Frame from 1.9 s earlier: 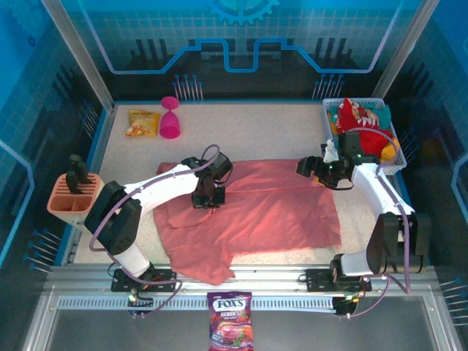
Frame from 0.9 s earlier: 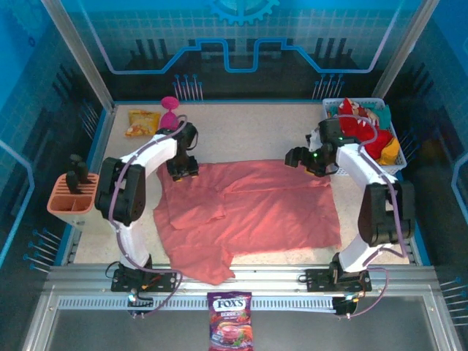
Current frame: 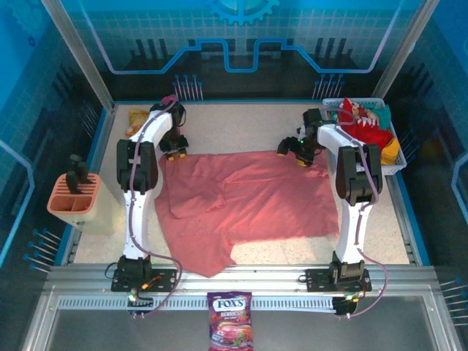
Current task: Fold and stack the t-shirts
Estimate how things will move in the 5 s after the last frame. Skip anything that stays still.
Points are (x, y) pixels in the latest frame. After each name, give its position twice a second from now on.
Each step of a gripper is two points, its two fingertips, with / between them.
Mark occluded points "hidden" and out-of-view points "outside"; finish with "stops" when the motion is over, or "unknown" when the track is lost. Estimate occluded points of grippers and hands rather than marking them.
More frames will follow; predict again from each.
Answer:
coral red t-shirt: (240, 204) (238, 195) (237, 192) (237, 192) (237, 192) (237, 192) (237, 192) (237, 192) (238, 186) stops
robot's left gripper: (173, 159)/(179, 158) (171, 146)/(178, 143) (170, 132)/(178, 129) (166, 192)/(177, 188) (166, 239)/(177, 233) (177, 252)/(188, 245) (176, 259)/(187, 252) (181, 244)/(182, 244) (179, 210)/(179, 210) (179, 196)/(190, 190) (167, 212)/(179, 205)
robot's right gripper: (280, 155)/(296, 163) (279, 146)/(294, 155) (277, 129)/(297, 138) (297, 165)/(319, 174) (316, 204)/(334, 217) (317, 210)/(332, 224) (318, 209)/(331, 221) (326, 212)/(329, 215) (327, 198)/(328, 199) (316, 183)/(336, 196) (322, 206)/(336, 217)

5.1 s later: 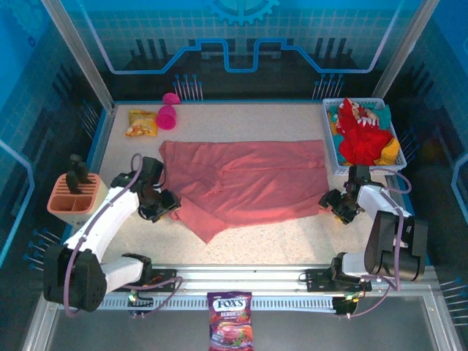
robot's left gripper: (165, 215)/(176, 209) (168, 221)/(177, 214) (173, 215)/(180, 209) (187, 223)/(190, 220) (199, 215)/(199, 215) (190, 219)/(191, 219) (184, 218)/(184, 217) (183, 218)/(188, 215) (167, 211)/(173, 208) (171, 212)/(178, 209) (171, 217)/(179, 212)
robot's right gripper: (322, 206)/(335, 216) (331, 211)/(332, 213) (327, 203)/(328, 203) (328, 202)/(328, 202) (328, 201)/(328, 202) (327, 201)/(329, 204) (326, 201)/(330, 205) (324, 204)/(330, 211) (327, 210)/(327, 210) stops

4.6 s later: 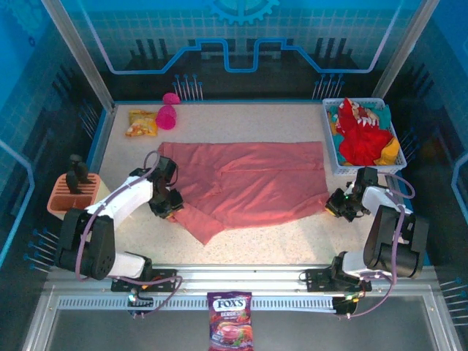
coral red t-shirt: (238, 186) (239, 183) (239, 180) (239, 176) (240, 172) stops
robot's left gripper: (172, 214)/(178, 210) (171, 216)/(179, 212) (174, 208)/(174, 208) (172, 177)/(172, 177) (174, 159)/(174, 159) (173, 150)/(174, 150) (174, 151)/(175, 151) (173, 147)/(180, 143) (193, 180)/(202, 175) (199, 180)/(206, 174) (196, 184)/(204, 178)
robot's right gripper: (327, 209)/(327, 209) (327, 208)/(327, 208) (328, 204)/(328, 205) (333, 185)/(333, 185) (327, 170)/(327, 171) (326, 164)/(326, 165) (322, 163)/(323, 163) (308, 154)/(326, 161) (301, 155)/(323, 163) (300, 160)/(323, 168) (300, 160)/(323, 168)

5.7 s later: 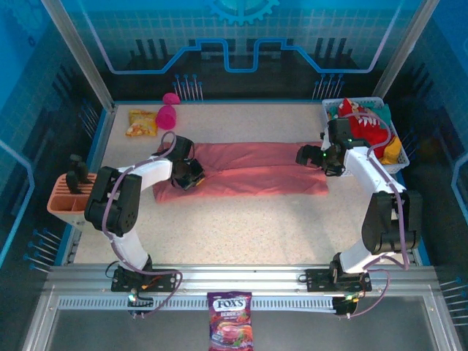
robot's left gripper: (202, 180)/(202, 180) (205, 158)/(205, 158) (212, 156)/(212, 156) (210, 153)/(211, 153) (198, 157)/(212, 149) (189, 179)/(200, 173) (208, 162)/(219, 159) (229, 147)/(239, 144) (213, 134)/(224, 129) (190, 180)/(202, 174) (182, 202)/(194, 195)
robot's right gripper: (300, 161)/(324, 169) (300, 161)/(323, 169) (300, 161)/(322, 169) (299, 161)/(322, 170) (285, 158)/(307, 165) (274, 154)/(294, 161) (280, 176)/(301, 184) (249, 193)/(270, 199) (250, 186)/(274, 189) (217, 151)/(237, 148) (203, 153)/(222, 152)

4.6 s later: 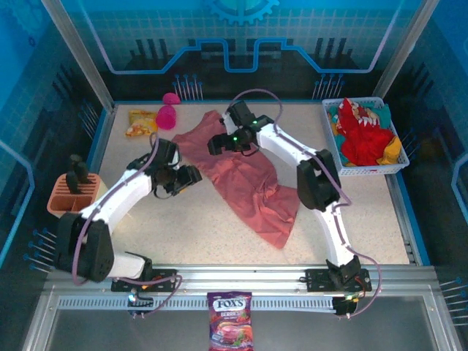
coral red t-shirt: (242, 175) (248, 174) (263, 174) (271, 174) (271, 174) (270, 174) (264, 174) (253, 174) (244, 174) stops
robot's left gripper: (187, 187)/(199, 180) (184, 203)/(195, 195) (205, 206)/(217, 200) (229, 210)/(241, 205) (240, 146)/(250, 141) (246, 133)/(255, 127) (232, 133)/(239, 126) (213, 129)/(219, 121) (205, 132)/(214, 123) (216, 173)/(227, 166) (220, 231)/(233, 226)
robot's right gripper: (212, 152)/(231, 149) (208, 151)/(227, 152) (250, 134)/(266, 146) (258, 130)/(277, 142) (281, 174)/(301, 181) (288, 195)/(305, 201) (283, 205)/(300, 212) (273, 216)/(290, 224) (270, 215)/(293, 223) (285, 208)/(301, 213) (287, 224)/(300, 228)

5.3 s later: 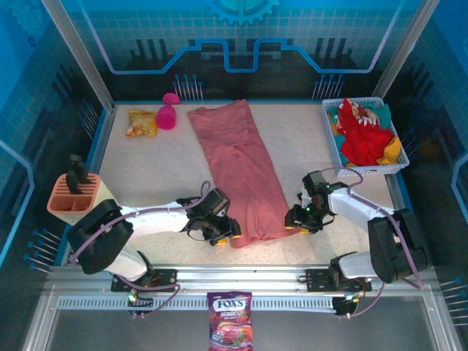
coral red t-shirt: (244, 174) (244, 174) (243, 175) (243, 176) (238, 172) (234, 161) (233, 156) stops
robot's left gripper: (227, 241)/(238, 236) (229, 242)/(235, 239) (233, 241)/(235, 240) (234, 243)/(234, 243) (213, 242)/(213, 242) (211, 193)/(211, 193) (208, 173)/(208, 173) (204, 166)/(213, 159) (199, 174)/(210, 165) (210, 207)/(220, 199) (213, 204)/(220, 198)
robot's right gripper: (287, 227)/(299, 230) (288, 226)/(294, 228) (291, 228)/(292, 229) (293, 233)/(293, 233) (286, 229)/(286, 229) (268, 187)/(269, 187) (263, 159)/(263, 159) (257, 154)/(265, 156) (262, 170)/(280, 175) (263, 187)/(278, 191) (263, 186)/(277, 191)

